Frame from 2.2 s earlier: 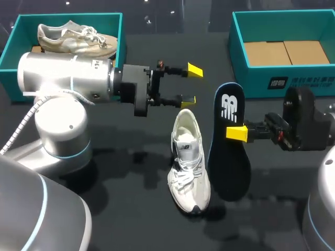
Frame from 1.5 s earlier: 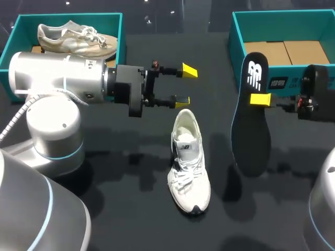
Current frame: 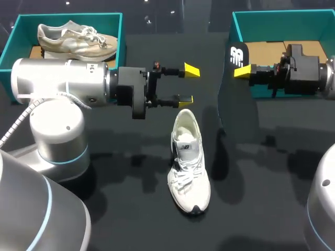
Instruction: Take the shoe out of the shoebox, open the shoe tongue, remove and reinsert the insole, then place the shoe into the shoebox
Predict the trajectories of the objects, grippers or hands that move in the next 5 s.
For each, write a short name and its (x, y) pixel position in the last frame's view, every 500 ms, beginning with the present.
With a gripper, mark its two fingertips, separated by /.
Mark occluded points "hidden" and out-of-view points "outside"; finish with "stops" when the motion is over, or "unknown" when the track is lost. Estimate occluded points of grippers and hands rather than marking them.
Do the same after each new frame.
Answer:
black and blue insole: (238, 95) (228, 94) (217, 94) (207, 93) (205, 92) (197, 92) (188, 90) (189, 80) (189, 74) (187, 75) (187, 85)
robot's left gripper: (199, 76)/(193, 99) (202, 77)/(197, 100) (209, 81)/(206, 98) (208, 86)/(207, 94) (207, 90)/(206, 92) (195, 89)/(195, 91) (185, 93)/(185, 95) (188, 87)/(188, 89) (188, 77)/(188, 78) (188, 77)/(188, 77) (187, 80)/(187, 80)
robot's right gripper: (234, 74)/(233, 75) (226, 71)/(225, 72) (210, 69)/(210, 70) (203, 74)/(203, 75) (202, 75)/(202, 76) (216, 72)/(214, 90) (231, 74)/(228, 97) stops

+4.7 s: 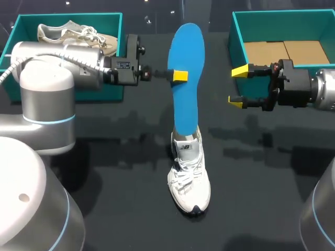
black and blue insole: (186, 76) (187, 90) (187, 93) (187, 96) (187, 98) stops
robot's left gripper: (187, 76)/(187, 76) (188, 84)/(189, 83) (187, 88)/(187, 86) stops
robot's right gripper: (231, 74)/(228, 97) (231, 74)/(228, 97) (231, 75)/(228, 98) (227, 70)/(233, 91) (214, 60)/(231, 80) (190, 50)/(217, 67) (180, 52)/(214, 61) (171, 60)/(208, 63) (162, 62)/(200, 62) (168, 56)/(206, 62) (195, 63)/(229, 75)

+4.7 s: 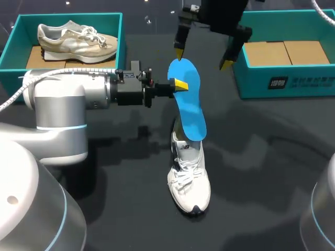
black and blue insole: (187, 98) (187, 98) (187, 98) (187, 98) (183, 90) (179, 74) (176, 60) (175, 59) (176, 68) (179, 75) (186, 81)
robot's left gripper: (187, 89)/(188, 87) (187, 89)/(188, 87) (187, 89)/(188, 87) (188, 89)/(188, 87) (184, 82)/(184, 81) (180, 67)/(181, 67) (178, 65)/(178, 65) (177, 67)/(177, 68) (176, 70)/(176, 72) (179, 75)/(179, 77) (186, 80)/(186, 81)
robot's right gripper: (179, 59)/(216, 68) (202, 64)/(234, 79) (214, 69)/(236, 89) (222, 73)/(232, 96) (227, 75)/(224, 99) (226, 76)/(222, 99) (226, 75)/(222, 98) (226, 75)/(222, 98) (226, 75)/(222, 98) (226, 75)/(222, 98) (222, 72)/(219, 96)

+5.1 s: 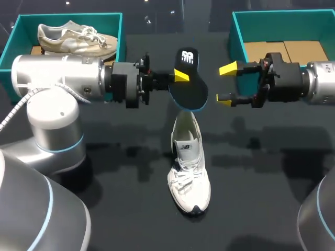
black and blue insole: (188, 82) (193, 82) (198, 81) (199, 81) (199, 81) (206, 75) (203, 71) (197, 70) (190, 73) (191, 77) (188, 80)
robot's left gripper: (188, 80)/(188, 82) (193, 78)/(193, 79) (200, 80)/(200, 81) (200, 79)/(200, 81) (200, 80)/(200, 82) (184, 78)/(178, 99) (176, 74)/(163, 102) (163, 94)/(149, 123) (159, 99)/(150, 127) (160, 107)/(155, 133) (160, 114)/(156, 139)
robot's right gripper: (219, 73)/(216, 96) (209, 75)/(208, 96) (198, 82)/(198, 94) (195, 84)/(195, 92) (195, 88)/(195, 89) (202, 84)/(202, 85) (202, 81)/(203, 83) (189, 86)/(189, 87) (186, 87)/(186, 88) (186, 94)/(186, 95) (184, 96)/(184, 97)

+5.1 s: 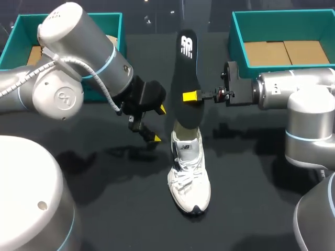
black and blue insole: (187, 81) (186, 83) (186, 84) (186, 86) (187, 87) (188, 92) (186, 100) (187, 110) (188, 118) stops
robot's left gripper: (162, 116)/(158, 140) (167, 123)/(164, 146) stops
robot's right gripper: (183, 98)/(183, 98) (181, 100)/(180, 100) (181, 101)/(181, 101) (177, 102)/(177, 102) (181, 105)/(181, 105) (181, 110)/(181, 110) (181, 119)/(181, 118) (182, 130)/(182, 129) (184, 138)/(184, 138) (182, 140)/(181, 139) (180, 135)/(179, 133)

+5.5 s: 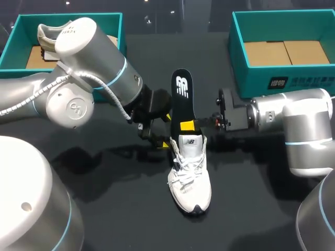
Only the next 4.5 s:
black and blue insole: (185, 118) (185, 121) (186, 132) (187, 136) (187, 141) (188, 145) (189, 148) (188, 147) (188, 154) (188, 159)
robot's right gripper: (180, 128)/(180, 126) (180, 120)/(180, 120) (180, 133)/(180, 133) (179, 137)/(179, 137) (180, 126)/(181, 125) (182, 129)/(183, 129) (182, 140)/(182, 140) (183, 128)/(184, 128) (184, 129)/(184, 129) (183, 138)/(183, 138)

